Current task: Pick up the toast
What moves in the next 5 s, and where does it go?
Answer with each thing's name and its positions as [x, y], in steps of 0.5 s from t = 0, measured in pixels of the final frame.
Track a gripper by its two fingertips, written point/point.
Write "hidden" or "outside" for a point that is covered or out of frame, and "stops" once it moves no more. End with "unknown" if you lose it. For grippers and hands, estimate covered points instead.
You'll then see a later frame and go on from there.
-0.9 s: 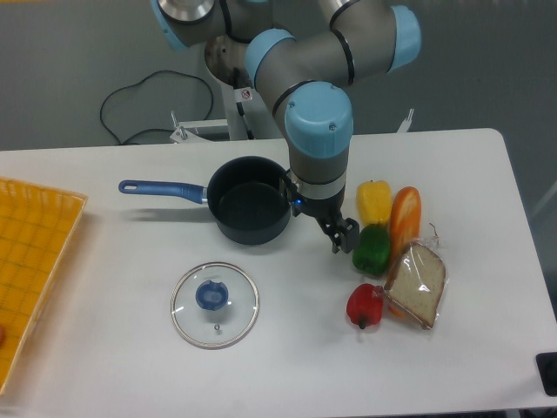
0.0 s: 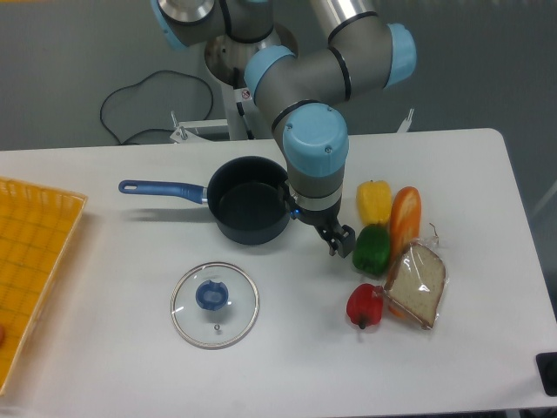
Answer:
gripper: [333, 250]/[297, 217] [349, 256]/[309, 225] [368, 260]/[325, 232] [385, 264]/[339, 240] [401, 279]/[353, 261] [408, 281]/[361, 265] [404, 292]/[358, 276] [408, 293]/[362, 277] [411, 293]/[367, 279] [409, 295]/[367, 281] [407, 296]/[367, 283]

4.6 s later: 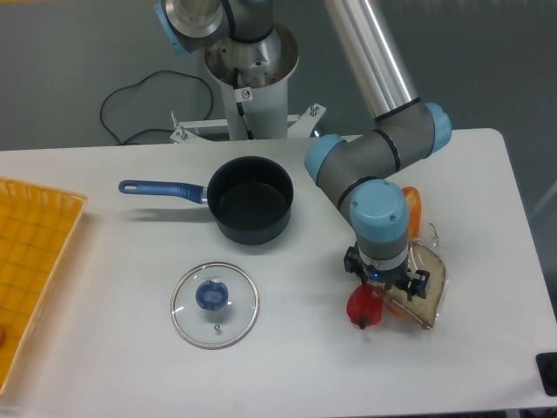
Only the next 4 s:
toast slice in clear plastic wrap: [416, 284] [416, 285] [417, 285] [416, 286] [416, 285] [416, 283] [414, 279] [404, 269] [387, 255]
gripper: [409, 295]/[367, 281] [406, 296]/[368, 283] [402, 296]/[370, 285] [398, 295]/[374, 287] [395, 294]/[377, 288] [391, 290]/[386, 289] [393, 286]/[388, 285] [378, 272]/[373, 270] [356, 246]/[351, 243]

